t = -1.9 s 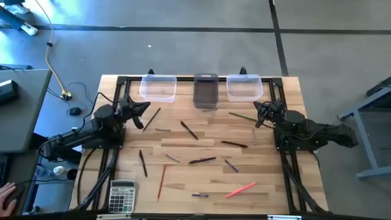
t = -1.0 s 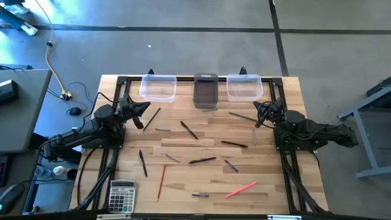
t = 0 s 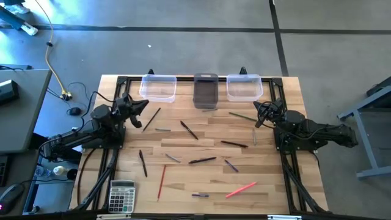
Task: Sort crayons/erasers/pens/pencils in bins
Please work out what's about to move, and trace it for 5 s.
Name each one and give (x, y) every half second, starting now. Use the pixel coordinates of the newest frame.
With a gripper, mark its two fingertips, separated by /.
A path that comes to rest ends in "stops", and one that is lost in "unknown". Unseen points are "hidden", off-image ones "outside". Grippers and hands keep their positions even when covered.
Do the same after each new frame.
robot's left gripper: (149, 101)/(149, 101) (155, 107)/(155, 107) (162, 114)/(162, 114) (164, 123)/(164, 123) (166, 130)/(166, 130) (168, 127)/(168, 131) (168, 130)/(167, 132) (169, 129)/(169, 130) (188, 118)/(188, 118) (206, 93)/(206, 93) (207, 82)/(207, 82)

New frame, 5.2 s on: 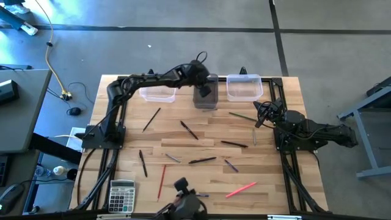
robot's left gripper: (207, 80)/(207, 80) (208, 82)/(208, 82) (204, 82)/(204, 82) (203, 82)/(204, 83) (202, 81)/(202, 81) (198, 88)/(198, 88) (183, 108)/(183, 108) (170, 115)/(170, 115) stops
robot's right gripper: (253, 102)/(253, 102) (253, 102)/(253, 102) (253, 102)/(253, 102) (253, 102)/(253, 102) (253, 102)/(253, 102) (253, 102)/(253, 102) (253, 102)/(253, 102) (255, 99)/(255, 99) (247, 102)/(247, 102) (239, 111)/(239, 111) (240, 118)/(240, 117)

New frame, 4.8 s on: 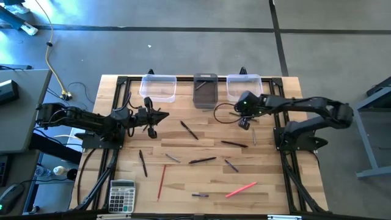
green pencil: (243, 117) (243, 117) (243, 119) (238, 109) (234, 97) (243, 90) stops
robot's left gripper: (169, 114)/(169, 114) (169, 114)/(169, 114) (169, 114)/(169, 114) (169, 114)/(169, 114) (169, 114)/(169, 114) (170, 114)/(170, 114) (169, 114)/(169, 114) (169, 114)/(169, 114) (169, 114)/(169, 114) (170, 117)/(170, 117) (175, 130)/(175, 130)
robot's right gripper: (240, 116)/(240, 116) (240, 120)/(241, 116) (240, 118)/(240, 118) (238, 114)/(238, 114) (232, 95)/(232, 94) (238, 80)/(238, 80) (241, 84)/(241, 84) (240, 88)/(240, 88) (240, 89)/(242, 86) (237, 86)/(237, 85) (237, 95)/(237, 95)

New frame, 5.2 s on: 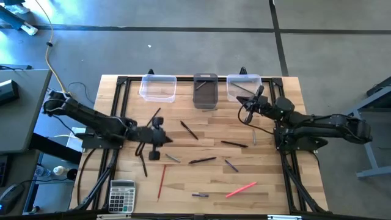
red pencil: (161, 183) (161, 183) (161, 183) (161, 183) (161, 183) (160, 182) (159, 180) (160, 179) (162, 177) (164, 175) (168, 176)
robot's left gripper: (173, 142)/(173, 142) (168, 163)/(168, 166) (162, 175)/(164, 179) (163, 174)/(165, 178) (163, 172)/(164, 176) (161, 172)/(162, 174) (158, 168)/(160, 171) (158, 169)/(161, 174) (159, 170)/(160, 172) (170, 173)/(170, 174) (180, 173)/(180, 174)

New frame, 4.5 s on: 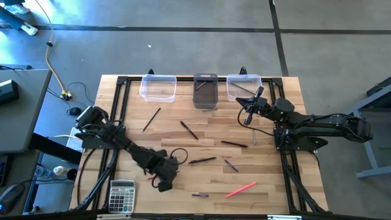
red pencil: (164, 175) (168, 176) (172, 176) (170, 176) (170, 176) (170, 176) (170, 177) (170, 177) (176, 177) (180, 176) (181, 176)
robot's left gripper: (170, 173)/(170, 174) (180, 173)/(180, 174) (179, 175)/(179, 175) (175, 172)/(175, 176) (157, 176)/(157, 180) (155, 176)/(155, 178) (155, 177)/(155, 178) (157, 176)/(157, 176) (164, 177)/(164, 177) (167, 177)/(167, 177) (168, 177)/(168, 177)
robot's right gripper: (236, 98)/(236, 98) (235, 101)/(235, 101) (235, 101)/(235, 101) (235, 101)/(235, 101) (235, 101)/(235, 101) (235, 101)/(235, 101) (235, 101)/(235, 101) (233, 104)/(233, 104) (225, 131)/(225, 131) (219, 158)/(218, 150) (203, 175)/(202, 165)

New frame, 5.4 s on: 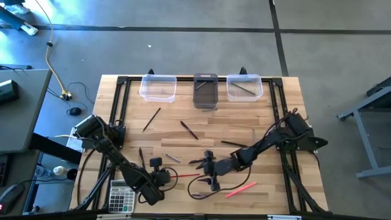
red pencil: (181, 176) (182, 175) (182, 175) (182, 175) (187, 169) (209, 141) (230, 113) (247, 90) (247, 90) (246, 90) (244, 94)
robot's left gripper: (168, 176)/(168, 176) (169, 176)/(169, 176) (169, 175)/(169, 175) (169, 175)/(169, 178) (164, 169)/(164, 175) (169, 175)/(169, 175) (173, 173)/(173, 173) (179, 168)/(179, 169) (183, 158)/(183, 158) (185, 151)/(185, 151) (186, 149)/(186, 149)
robot's right gripper: (198, 180)/(196, 170) (197, 176)/(197, 173) (197, 174)/(197, 173) (197, 174)/(197, 173) (199, 170)/(199, 169) (228, 125)/(229, 124) (250, 97)/(251, 96) (252, 92)/(253, 92) (249, 92)/(250, 91) stops

